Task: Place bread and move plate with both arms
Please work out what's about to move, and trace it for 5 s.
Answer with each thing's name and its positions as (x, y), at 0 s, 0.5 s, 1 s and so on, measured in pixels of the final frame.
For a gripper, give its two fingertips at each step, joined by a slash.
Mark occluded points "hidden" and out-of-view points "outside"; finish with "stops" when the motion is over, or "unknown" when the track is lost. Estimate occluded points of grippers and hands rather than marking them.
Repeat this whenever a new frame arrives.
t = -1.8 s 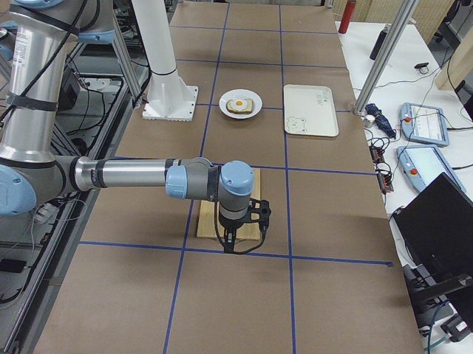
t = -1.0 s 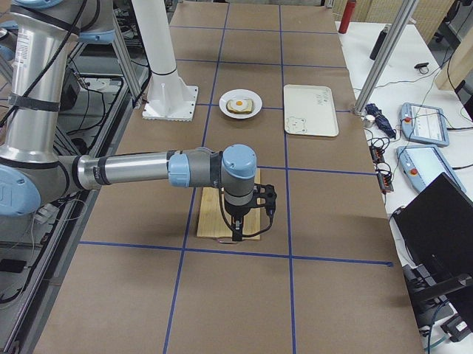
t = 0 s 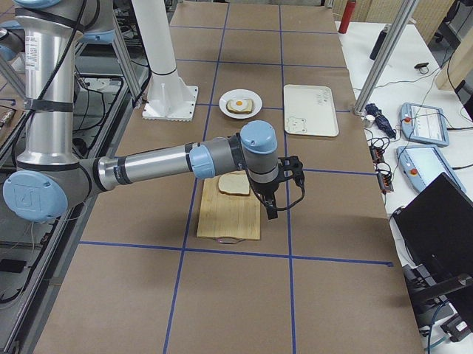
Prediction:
plain bread slice: (234, 184) (234, 184) (234, 184) (234, 184) (234, 184) (234, 184) (234, 184) (236, 181) (237, 178) (239, 168) (241, 144)
robot's right gripper: (267, 193)/(273, 217) (262, 176)/(265, 199) (254, 176)/(253, 197) (250, 182)/(248, 201) (246, 184)/(244, 199) (243, 188)/(242, 200) (242, 194)/(242, 196) (241, 193)/(241, 194) (241, 190)/(241, 191) (247, 177)/(247, 178) (261, 145)/(261, 146)

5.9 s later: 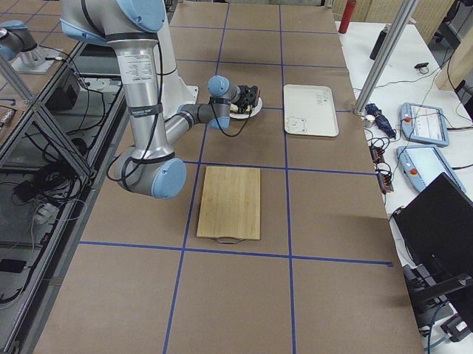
robot's left gripper: outside outside outside outside outside outside (275, 15)/(272, 15) (264, 41)/(262, 39) (248, 69)/(247, 67) (239, 84)/(238, 81) (238, 89)/(238, 87)
robot's right gripper: (251, 105)/(251, 105) (244, 102)/(244, 103) (244, 104)/(244, 105) (251, 99)/(251, 107) (272, 94)/(270, 111) (296, 121)/(296, 140) (286, 177)/(292, 198) (250, 227)/(252, 252) (233, 240)/(237, 267) stops

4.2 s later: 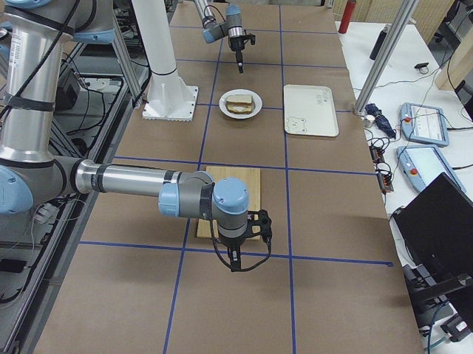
plain bread slice: (239, 100) (239, 100) (239, 100) (239, 100) (239, 100) (239, 101) (244, 99) (252, 96) (260, 93) (281, 93) (300, 96)
white plate with egg toast: (240, 104) (240, 104) (240, 104) (240, 104) (240, 104) (240, 105) (246, 104) (254, 101) (262, 98) (283, 97) (303, 100)
robot's left gripper: (243, 76)/(242, 74) (238, 87)/(238, 84) (239, 91)/(239, 90) (240, 95)/(240, 94) (240, 96)/(240, 95) (240, 98)/(240, 97) (238, 99)/(238, 99) (238, 95)/(238, 95) (248, 91)/(248, 91) (271, 91)/(272, 90) (293, 96)/(293, 95)

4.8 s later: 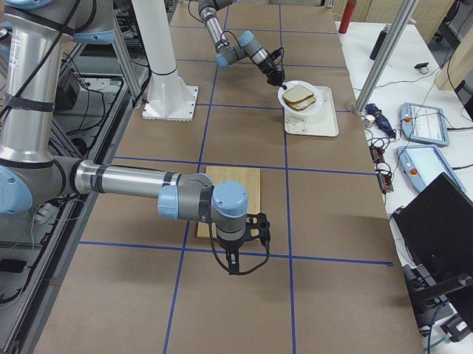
plain bread slice: (298, 94) (304, 98) (307, 101) stops
white plate with egg toast: (300, 98) (306, 102) (309, 106) stops
robot's left gripper: (286, 93)/(286, 92) (296, 98)/(296, 98) (296, 100)/(296, 100) (291, 99)/(299, 95) (280, 92)/(289, 88) (270, 84)/(272, 88) (265, 65)/(260, 74) (276, 38)/(268, 48) (278, 11)/(271, 19) outside/(267, 2) outside/(259, 0)

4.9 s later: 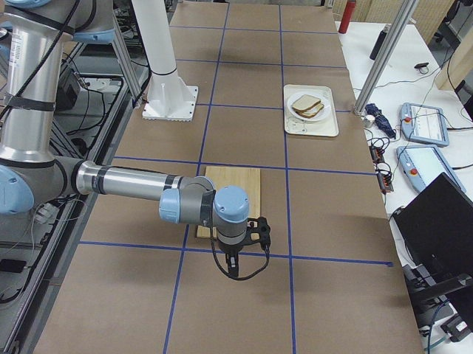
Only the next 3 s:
robot's left gripper: outside/(260, 1) outside outside outside outside outside outside

